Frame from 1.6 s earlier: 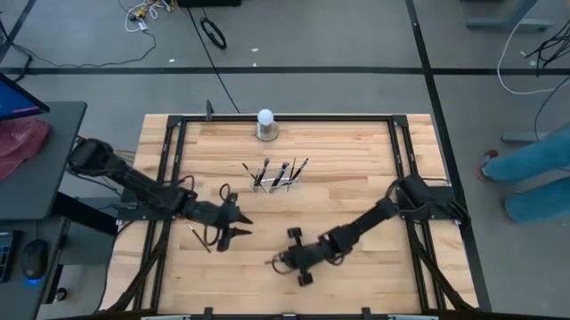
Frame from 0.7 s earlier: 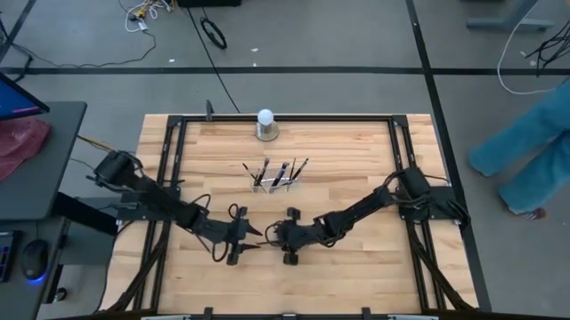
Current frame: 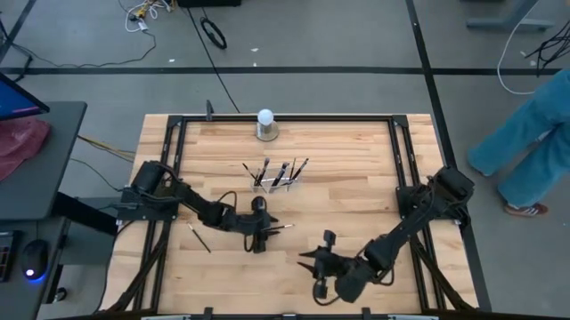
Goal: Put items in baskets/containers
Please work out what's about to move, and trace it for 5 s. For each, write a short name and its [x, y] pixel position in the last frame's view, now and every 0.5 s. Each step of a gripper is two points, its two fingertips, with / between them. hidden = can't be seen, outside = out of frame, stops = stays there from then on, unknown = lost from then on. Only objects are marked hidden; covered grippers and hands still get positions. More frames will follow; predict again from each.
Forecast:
thin black makeup brush: [278, 228] [279, 231] [279, 233] [280, 239] [280, 243] [288, 228] [298, 198] [295, 178] stops
robot's left gripper: [278, 222]/[278, 233] [274, 227]/[274, 228] [280, 228]/[280, 229] [282, 239]/[282, 240] [282, 242]/[282, 243] [282, 242]/[282, 243] [273, 233]/[273, 249] [266, 244]/[266, 259] [261, 267]/[260, 280] [255, 272]/[254, 282] [242, 276]/[242, 285]
robot's right gripper: [296, 260]/[298, 253] [304, 275]/[305, 269] [308, 265]/[310, 259] [287, 248]/[293, 237] [284, 245]/[287, 238] [283, 241]/[283, 240] [301, 197]/[301, 197] [297, 169]/[297, 169] [295, 171]/[296, 171] [294, 174]/[296, 172] [294, 168]/[298, 165]

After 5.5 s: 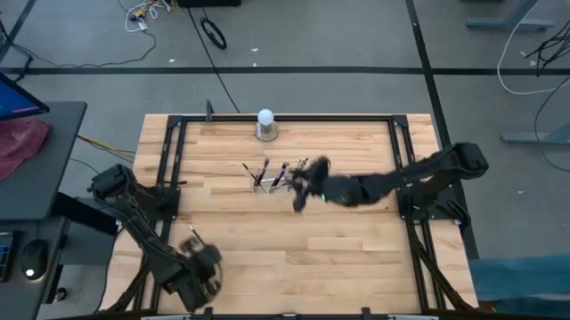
black brush with silver ferrule: [199, 237] [199, 237] [199, 237] [204, 236] [210, 235] [213, 236] [216, 237] [218, 238] [226, 238] [233, 237] [248, 255]
robot's left gripper: [216, 265]/[218, 272] [180, 234]/[191, 239] [186, 230]/[201, 234] [202, 225]/[213, 230] [211, 233]/[218, 239] [203, 242]/[208, 249] [209, 237]/[212, 241] [216, 239]/[217, 239] [224, 239]/[224, 239] [232, 237]/[232, 238] [248, 256]/[248, 257]
robot's right gripper: [284, 174]/[289, 168] [292, 218]/[294, 213] [291, 218]/[293, 215] [292, 221]/[293, 217] [291, 221]/[293, 217] [291, 221]/[293, 217] [291, 220]/[292, 217] [288, 231]/[289, 228] [288, 240]/[289, 237] [280, 253]/[282, 249] [254, 261]/[257, 247]

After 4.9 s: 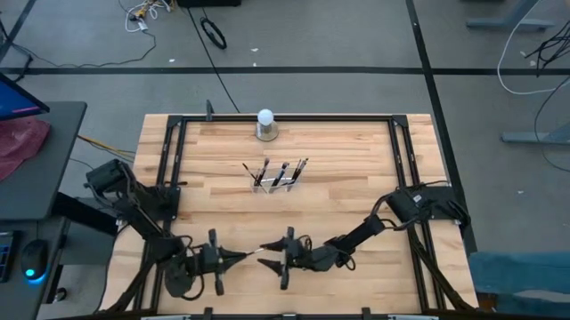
black brush with silver ferrule: [248, 254] [250, 257] [250, 258] [247, 256] [266, 234] [270, 214] [270, 195] [270, 177] [262, 176] stops
robot's left gripper: [245, 253]/[245, 254] [248, 259]/[248, 260] [248, 259]/[249, 260] [251, 256]/[251, 263] [250, 246]/[252, 262] [245, 238]/[249, 251] [246, 235]/[251, 247] [247, 235]/[252, 247] [248, 239]/[252, 249] [244, 207]/[245, 211] [222, 173]/[222, 174]
robot's right gripper: [259, 259]/[262, 246] [251, 261]/[254, 248] [252, 258]/[252, 254] [252, 255]/[252, 254] [262, 240]/[262, 240] [271, 190]/[271, 190] [277, 169]/[277, 169] [276, 174]/[276, 174] [275, 179]/[279, 175] [308, 163]/[312, 156] [343, 188]/[343, 187]

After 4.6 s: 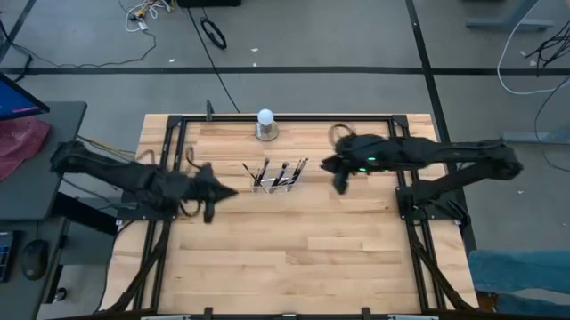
robot's left gripper: [240, 197]/[240, 198] [220, 172]/[220, 172] [215, 168]/[215, 168] [203, 167]/[203, 167] [216, 183]/[216, 183] [217, 194]/[217, 194] [222, 182]/[222, 184] stops
robot's right gripper: [318, 165]/[320, 160] [347, 193]/[347, 192] [355, 187]/[355, 187] stops

